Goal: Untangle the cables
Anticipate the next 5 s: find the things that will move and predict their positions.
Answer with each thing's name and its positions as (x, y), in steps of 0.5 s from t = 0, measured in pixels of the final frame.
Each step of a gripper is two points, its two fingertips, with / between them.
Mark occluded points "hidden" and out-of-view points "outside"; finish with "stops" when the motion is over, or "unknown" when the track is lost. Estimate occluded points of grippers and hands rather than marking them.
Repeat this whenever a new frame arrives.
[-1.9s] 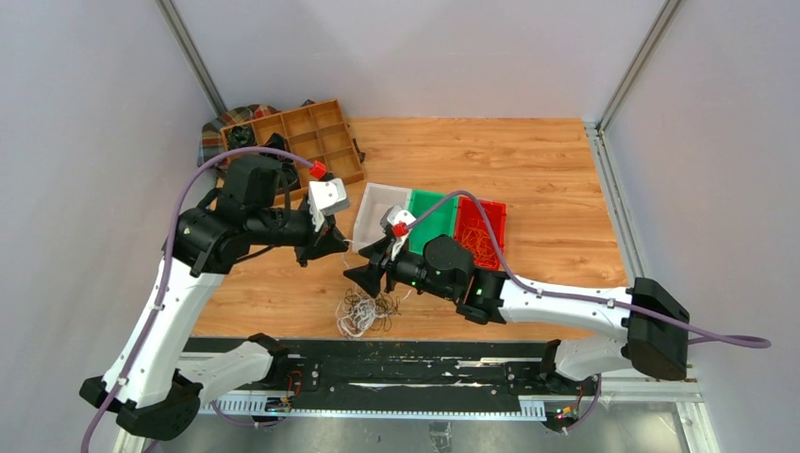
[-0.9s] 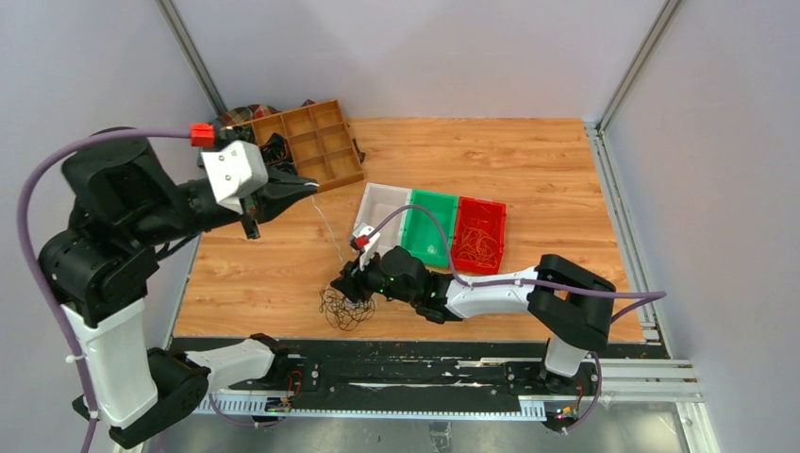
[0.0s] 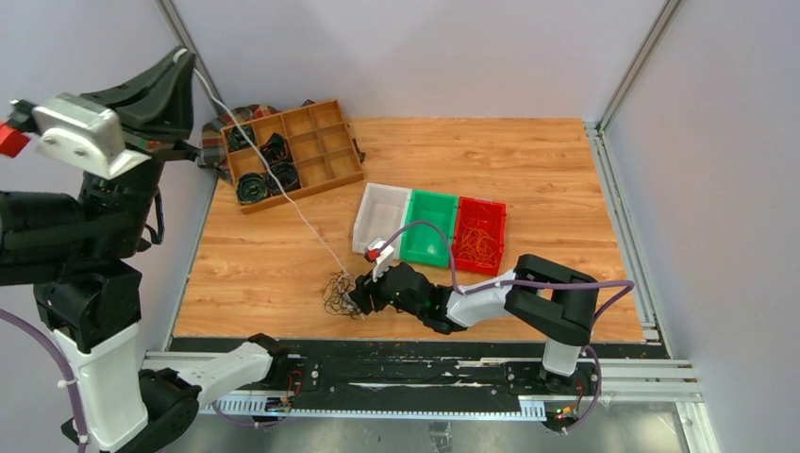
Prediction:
tangled cable bundle: (344, 295) (348, 304) (350, 304) (353, 285) (362, 268) (360, 277) (353, 298) (347, 286) (343, 274) (357, 294) (358, 287)
white cable: (274, 181) (290, 188) (297, 194) (305, 230) (332, 259) (345, 281) (344, 302) (338, 288) (332, 271) (324, 245) (303, 206)
thin black cable: (341, 297) (346, 305) (349, 307) (351, 286) (360, 270) (359, 279) (353, 300) (348, 288) (345, 276) (358, 296) (358, 289)
robot's left gripper: (190, 47)/(190, 47) (193, 57)/(193, 57) (218, 70)/(218, 70) (258, 129)/(258, 129) (325, 222)/(333, 233) (345, 237)/(354, 261) (344, 235)/(349, 244) (347, 233)/(347, 233) (344, 226)/(344, 226) (326, 193)/(326, 193) (288, 139)/(288, 139)
robot's right gripper: (348, 294)/(362, 281) (345, 281)/(359, 266) (337, 261)/(346, 251) (351, 242)/(351, 241) (355, 239)/(355, 238) (350, 244)/(350, 244) (346, 250)/(347, 249) (342, 251)/(345, 247) (336, 254)/(339, 251) (350, 271)/(353, 268) (351, 276)/(357, 270)

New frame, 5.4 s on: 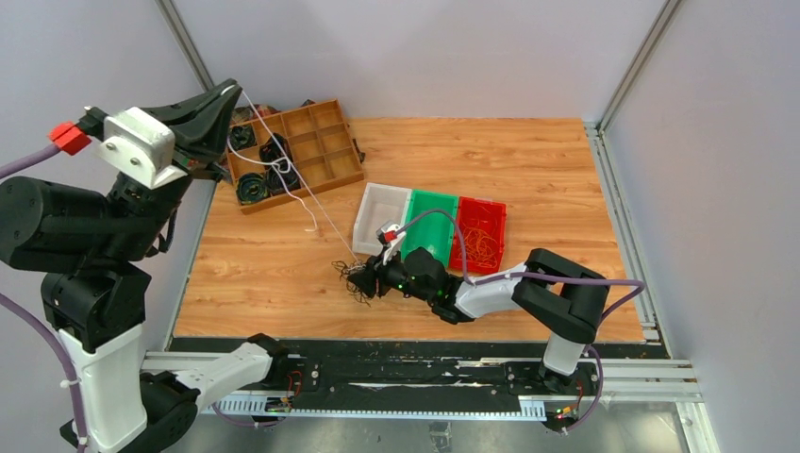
tangled cable bundle: (358, 280) (326, 245) (313, 266) (316, 275) (357, 256) (354, 277) (354, 272) (355, 268) (361, 269) (361, 263) (305, 295)
white cable: (286, 178) (225, 155) (248, 167) (268, 179) (284, 193) (314, 233) (308, 234) (296, 228) (265, 199) (241, 177) (270, 213)
thin black cable: (358, 283) (323, 252) (311, 271) (315, 279) (355, 258) (355, 281) (355, 275) (357, 272) (363, 274) (364, 268) (308, 297)
robot's left gripper: (234, 81)/(234, 81) (127, 43)/(127, 43) (220, 80)/(220, 80) (232, 101)/(232, 101) (252, 117)/(252, 117) (307, 159)/(307, 159) (291, 174)/(291, 174) (265, 172)/(265, 172) (168, 107)/(168, 107) (127, 76)/(127, 76) (237, 131)/(237, 131)
robot's right gripper: (349, 277)/(358, 268) (359, 293)/(369, 284) (334, 282)/(346, 268) (331, 290)/(339, 279) (364, 261)/(371, 256) (364, 275)/(374, 267) (348, 273)/(359, 262) (359, 271)/(360, 271) (374, 277)/(375, 277) (378, 279)/(378, 278) (379, 286)/(392, 279)

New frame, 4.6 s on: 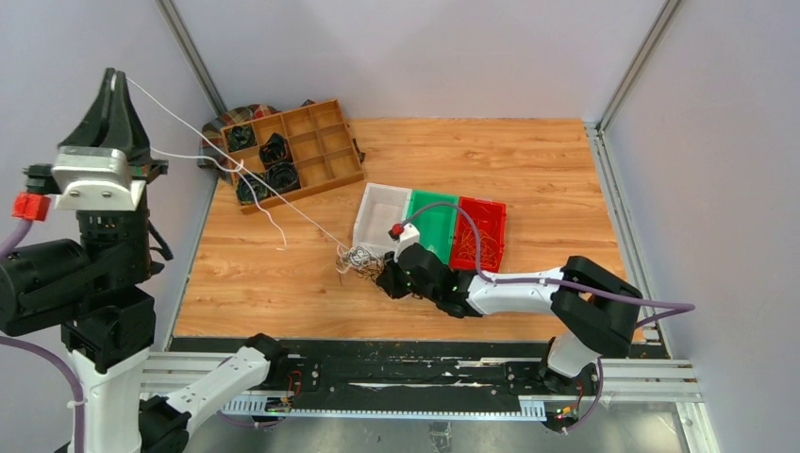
tangled cable bundle: (360, 262) (295, 301) (278, 311) (317, 301) (334, 300) (346, 299) (351, 293) (352, 285) (352, 283) (349, 274) (353, 230)
white cable: (239, 174) (276, 220) (276, 216) (287, 205) (293, 209) (312, 248) (333, 283) (330, 312) (326, 317) (325, 313) (346, 243)
thin black cable: (364, 265) (298, 302) (279, 312) (318, 304) (336, 304) (346, 302) (352, 294) (354, 286) (353, 284) (351, 275) (350, 231)
robot's left gripper: (116, 68)/(116, 68) (264, 143)/(264, 143) (260, 144)/(260, 144) (267, 116)/(267, 116) (270, 136)/(270, 136) (285, 169)/(285, 169) (305, 221)/(305, 221) (327, 249)/(337, 269) (346, 258)/(349, 265) (350, 256)/(350, 256) (343, 182)/(343, 182)
robot's right gripper: (378, 280)/(380, 279) (375, 281)/(388, 274) (344, 280)/(357, 268) (322, 289)/(332, 276) (333, 296)/(342, 284) (344, 297)/(347, 292) (352, 287)/(353, 286) (356, 274)/(357, 273) (352, 267)/(353, 266) (354, 262)/(354, 261) (374, 232)/(376, 231)

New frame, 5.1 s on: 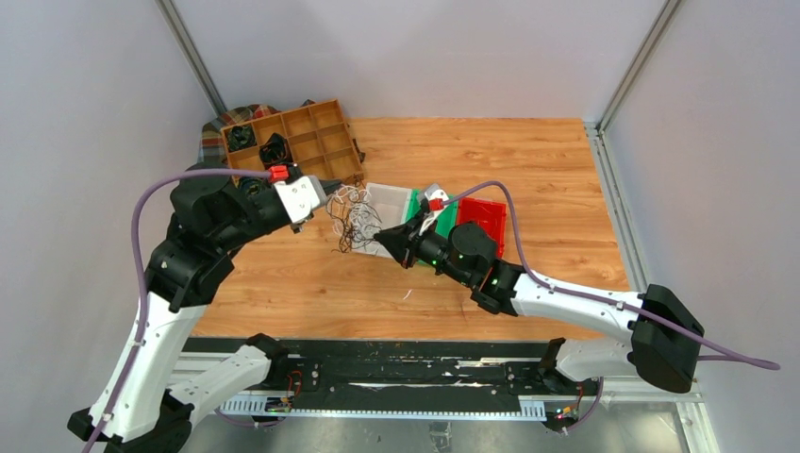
tangled cable bundle: (354, 218) (377, 238) (392, 278) (377, 284) (375, 286) (344, 276) (333, 271) (335, 274) (348, 282) (369, 290) (373, 289)
white cable: (352, 223) (349, 276) (361, 319) (354, 323) (352, 325) (348, 331) (343, 329) (343, 330) (347, 335) stops
thin black cable: (350, 218) (361, 226) (347, 226) (336, 226) (332, 223) (314, 225) (304, 218) (302, 213) (292, 197) (263, 169) (273, 199)
robot's left gripper: (341, 184)/(341, 184) (320, 175)/(320, 175) (288, 141)/(288, 141) (296, 149)/(296, 149) (295, 151)/(295, 151) (263, 128)/(263, 128) (257, 121)/(257, 121) (246, 118)/(246, 118) (206, 73)/(206, 73) outside (167, 41)/(168, 41)
robot's right gripper: (375, 234)/(377, 232) (402, 252)/(403, 252) (412, 278)/(416, 276) (382, 258)/(396, 246) (351, 256)/(363, 241) (378, 280)/(384, 274) (344, 273)/(357, 257) (325, 269)/(330, 263) (360, 283)/(361, 282) (381, 290)/(382, 290) (386, 282)/(387, 281)

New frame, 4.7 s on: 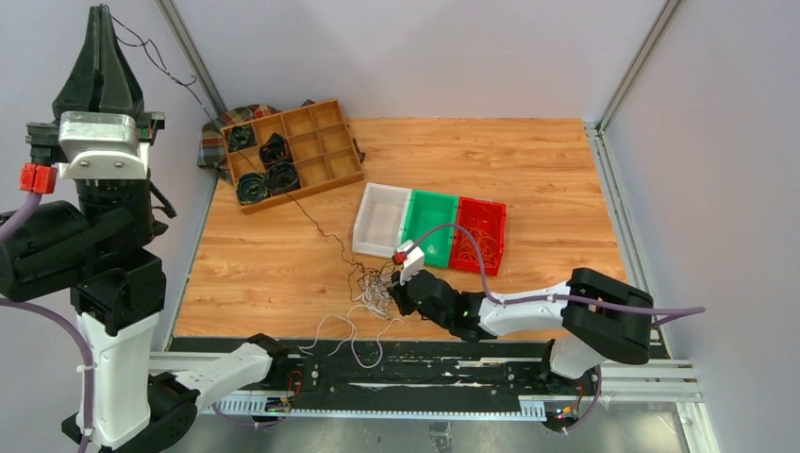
tangled cable bundle: (376, 289) (369, 290) (364, 290) (364, 290) (364, 290) (364, 290) (364, 290) (346, 282) (341, 280) (339, 277) (334, 267)
thin black cable: (256, 168) (290, 230) (317, 280) (311, 273) (287, 255) (286, 251) (286, 250) (312, 260) (318, 262) (315, 257) (316, 253)
robot's left gripper: (103, 5)/(103, 5) (265, 144)/(265, 144) (278, 198)/(285, 205) (310, 250)/(319, 277) (312, 278)/(312, 299) (306, 287)/(305, 298) (303, 290)/(303, 290) (300, 232)/(300, 232) (299, 220)/(299, 220) (303, 221)/(303, 221) (313, 226)/(313, 226)
robot's right gripper: (387, 288)/(388, 288) (384, 277)/(388, 274) (373, 275)/(382, 266) (382, 274)/(391, 266) (382, 273)/(392, 265) (384, 271)/(393, 263) (385, 267)/(395, 259) (358, 257)/(376, 239) (314, 265)/(328, 238) (313, 248)/(326, 229) (315, 230)/(329, 215)

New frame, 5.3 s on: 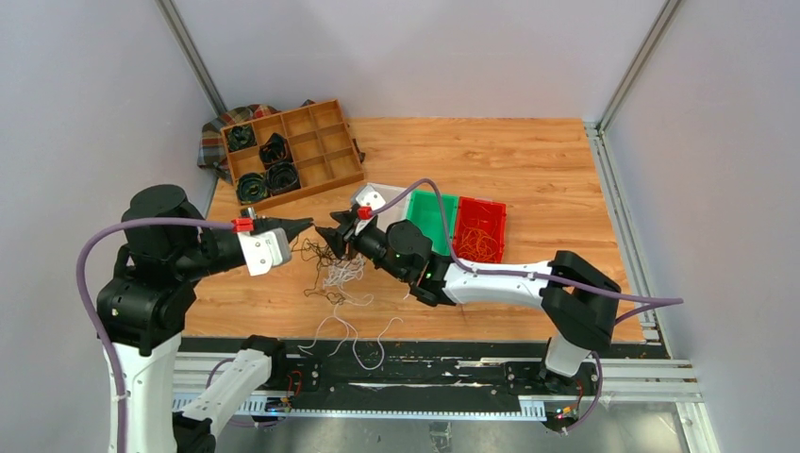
tangled cable bundle: (342, 272) (350, 283) stops
thin black cable: (318, 259) (287, 245) (300, 237) (313, 230) (315, 229) (312, 232) (310, 234) (329, 217) (358, 190) (370, 163) (380, 192)
robot's left gripper: (314, 222)/(314, 222) (286, 181)/(286, 181) (293, 167)/(293, 167) (315, 190)/(315, 190) (316, 196)/(316, 196) (315, 197)/(315, 197) (313, 197)/(313, 197) (313, 205)/(313, 205) (328, 212)/(329, 214) (344, 197)/(353, 221) (308, 206)/(329, 246)
robot's right gripper: (316, 227)/(329, 215) (354, 265)/(364, 256) (349, 240)/(372, 220) (340, 220)/(364, 182) (332, 225)/(341, 182) (324, 242)/(323, 202) (312, 250)/(310, 219) (330, 189)/(330, 188) (365, 145)/(366, 145) (371, 143)/(372, 143) (392, 173)/(393, 173)

